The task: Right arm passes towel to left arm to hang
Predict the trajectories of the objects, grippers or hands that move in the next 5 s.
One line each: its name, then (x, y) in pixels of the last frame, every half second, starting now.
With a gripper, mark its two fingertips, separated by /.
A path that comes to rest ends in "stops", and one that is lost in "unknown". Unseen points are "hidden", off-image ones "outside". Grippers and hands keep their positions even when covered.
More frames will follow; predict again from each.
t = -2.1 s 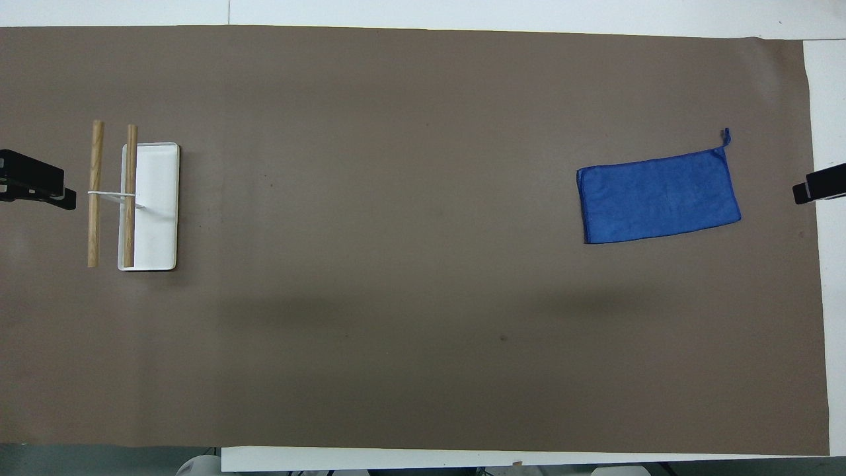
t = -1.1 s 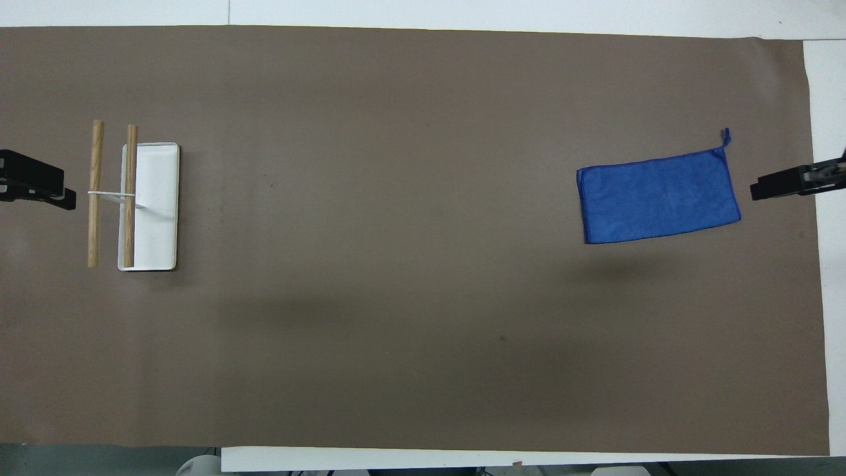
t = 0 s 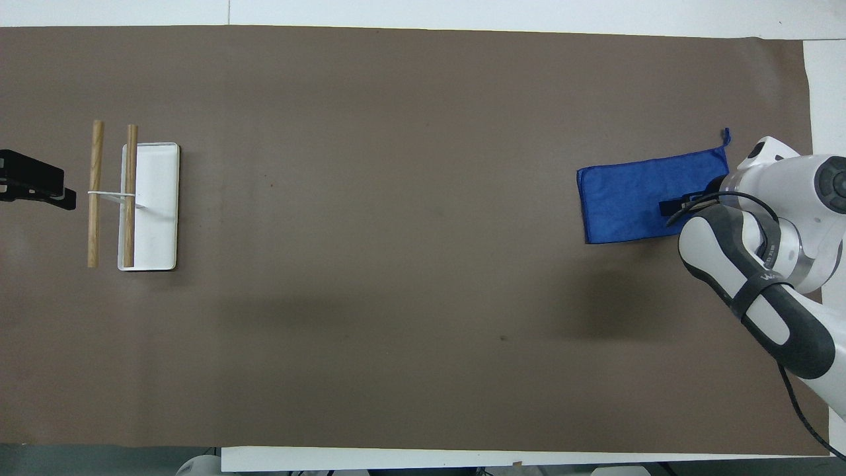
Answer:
blue towel: (658, 196) (656, 200) (623, 207) (536, 214) (402, 202) (340, 189) (307, 189) (275, 189) (281, 191) stops
robot's left gripper: (68, 200)/outside (68, 200)/outside (68, 200)/outside (68, 200)/outside (105, 186)/(43, 224) (189, 164)/(163, 227) (189, 164)/(163, 227) (195, 161)/(174, 226) (273, 185)/(251, 244) (253, 151)/(258, 216) (258, 166)/(265, 200)
robot's right gripper: (708, 195)/(664, 205) (686, 197)/(674, 200) (662, 201)/(657, 201) (555, 208)/(549, 205) (418, 188)/(414, 181) (340, 173)/(338, 165) (306, 180)/(305, 171) stops

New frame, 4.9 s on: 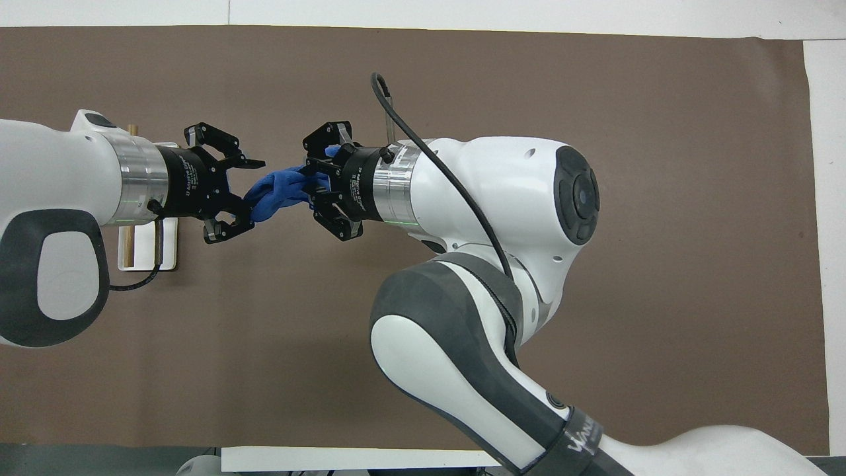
blue towel: (283, 190) (283, 188) (285, 188) (209, 153) (200, 178) (164, 168) (138, 151) (120, 143) (102, 149) (105, 158) (109, 165)
robot's left gripper: (258, 164)/(266, 203) (261, 180)/(261, 182) (258, 174)/(259, 175) (190, 143)/(191, 145) (169, 153)/(169, 155) (126, 138)/(126, 139) (90, 116)/(90, 118) (63, 103)/(63, 105) (32, 110)/(32, 112) (34, 139)/(35, 141) (37, 166)/(38, 170)
robot's right gripper: (301, 182)/(300, 173) (301, 182)/(300, 173) (307, 194)/(301, 156) (377, 190)/(343, 138) (551, 187)/(500, 174) (762, 191)/(700, 188) (830, 201)/(763, 196) (834, 202)/(767, 196) (833, 202)/(766, 196) (834, 202)/(766, 196) (841, 225)/(775, 217)

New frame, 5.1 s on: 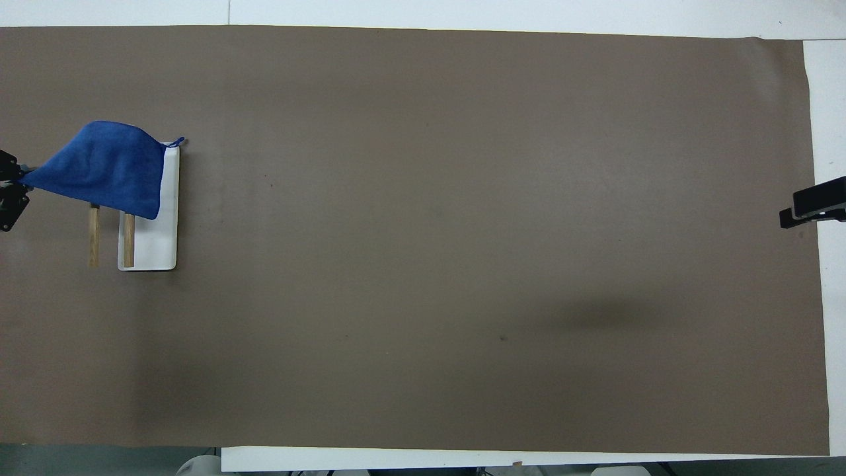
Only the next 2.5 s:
robot's left gripper: (38, 169)/(40, 173) outside/(10, 197) outside outside (32, 216)/outside (52, 209)/outside

